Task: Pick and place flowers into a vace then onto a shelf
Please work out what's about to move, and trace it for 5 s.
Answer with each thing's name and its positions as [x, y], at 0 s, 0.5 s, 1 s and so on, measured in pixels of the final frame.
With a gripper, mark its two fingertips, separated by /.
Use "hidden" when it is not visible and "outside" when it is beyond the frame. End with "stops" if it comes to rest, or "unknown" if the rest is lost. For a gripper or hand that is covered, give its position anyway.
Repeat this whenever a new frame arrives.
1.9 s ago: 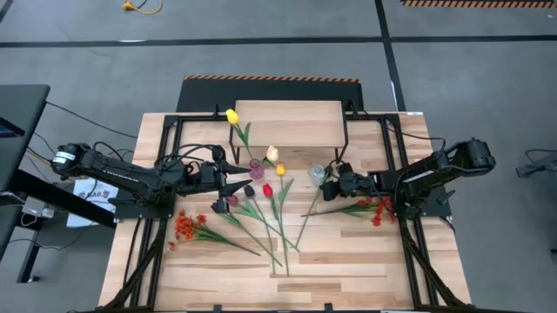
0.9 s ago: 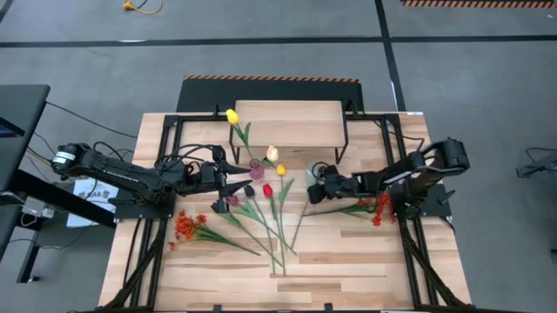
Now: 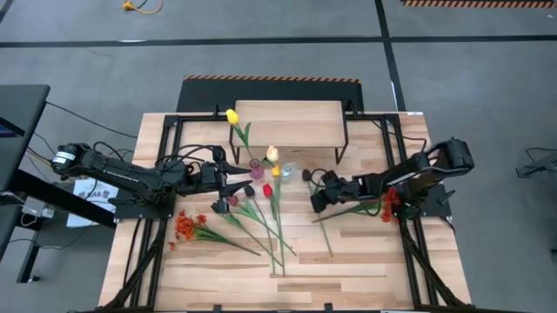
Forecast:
black tulip: [317, 207] [318, 194] [321, 188] [317, 207] [315, 219] [311, 223] [308, 219] [306, 220] [304, 218] [290, 209] [259, 183]
robot's left gripper: [252, 172]/[253, 180] [252, 172]/[253, 180] [252, 182]/[252, 191] [250, 195]/[248, 204] [275, 207]/[273, 216] [306, 216]/[304, 225] [307, 218]/[305, 227] [306, 220]/[305, 223] [304, 216]/[304, 217] [296, 211]/[296, 211] [264, 178]/[264, 179]
robot's right gripper: [313, 196]/[313, 196] [314, 185]/[314, 185] [320, 188]/[320, 188] [314, 211]/[314, 211] [312, 222]/[312, 222] [309, 228]/[309, 228] [306, 224]/[306, 224] [304, 221]/[304, 220] [304, 222]/[304, 219] [306, 230]/[305, 227] [306, 232]/[305, 228]

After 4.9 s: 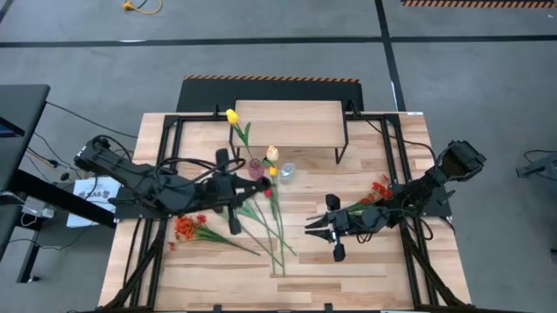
black tulip: [265, 188] [238, 163] [226, 155] [228, 143] [236, 142] [237, 143] [239, 149] [239, 152] stops
robot's left gripper: [266, 183]/[267, 184] [238, 158]/[238, 159] [223, 149]/[223, 149] [224, 133]/[224, 133] [232, 132]/[232, 132] [233, 132]/[233, 133] [233, 135]/[236, 140] [223, 141]/[230, 150] [221, 149]/[228, 159] [208, 146]/[215, 156] [202, 159]/[209, 170]

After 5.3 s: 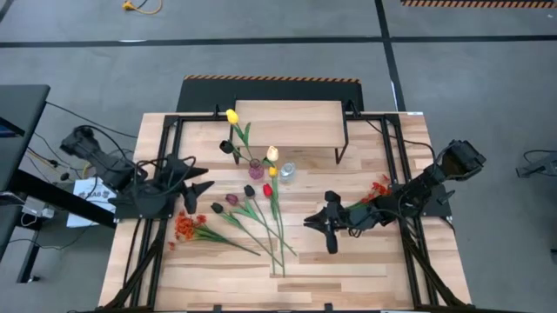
robot's left gripper: [209, 171]/[214, 181] [214, 182]/[219, 195] [213, 190]/[216, 203] [215, 197]/[218, 211] [208, 198]/[215, 212] [215, 208]/[222, 222] [219, 209]/[225, 222] stops
robot's right gripper: [304, 224]/[304, 221] [294, 224]/[295, 222] [284, 212]/[285, 210] [279, 208]/[280, 206] [279, 206]/[280, 204] [279, 206]/[280, 204] [278, 205]/[279, 203] [279, 207]/[280, 205] [276, 210]/[277, 208] [269, 218]/[270, 216] [269, 219]/[270, 217]

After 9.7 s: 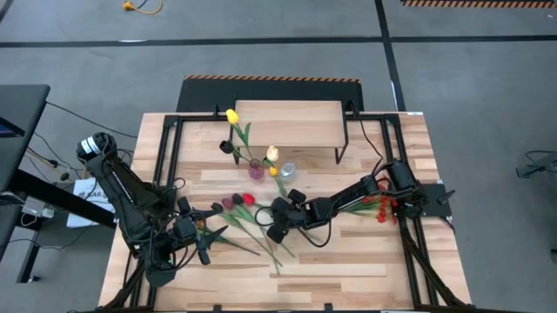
red tulip: [279, 217] [279, 219] [279, 220] [279, 222] [284, 224] [287, 225] [286, 228] [278, 239] [259, 241] [246, 228] [242, 224]
robot's left gripper: [222, 211]/[228, 225] [222, 211]/[228, 225] [222, 211]/[228, 225] [223, 209]/[230, 223] [240, 222]/[243, 237] [248, 236]/[246, 253] [246, 221]/[245, 236] [237, 223]/[232, 239] [240, 222]/[235, 237] [240, 222]/[235, 237] [238, 218]/[234, 233]
robot's right gripper: [273, 215]/[273, 215] [273, 214]/[273, 214] [273, 217]/[273, 217] [279, 220]/[279, 220] [283, 223]/[283, 223] [287, 225]/[287, 225] [287, 227]/[287, 227] [277, 237]/[277, 237] [255, 245]/[255, 244] [244, 226]/[244, 226] [243, 223]/[243, 223]

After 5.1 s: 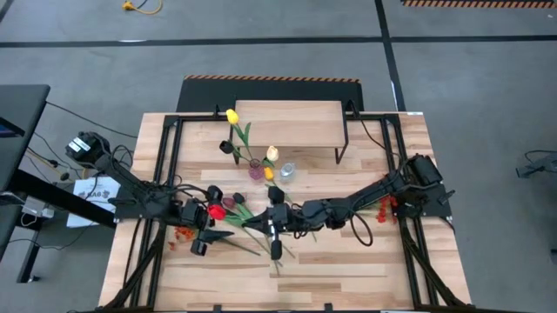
red tulip: [242, 223] [240, 221] [240, 220] [241, 220] [244, 221] [248, 220] [246, 207] [240, 166] [245, 139] stops
robot's left gripper: [238, 217]/[234, 233] [240, 204]/[238, 219] [240, 207]/[239, 218] [240, 219]/[239, 219] [243, 217]/[243, 217] [246, 215]/[246, 215] [249, 211]/[249, 211] [239, 160]/[239, 160] [248, 139]/[248, 139] [250, 136]/[250, 136] [251, 139]/[252, 141]
robot's right gripper: [243, 222]/[243, 222] [242, 219]/[242, 219] [243, 219]/[243, 219] [243, 220]/[243, 219] [247, 234]/[248, 224] [265, 236]/[267, 227] [288, 223]/[292, 215] stops

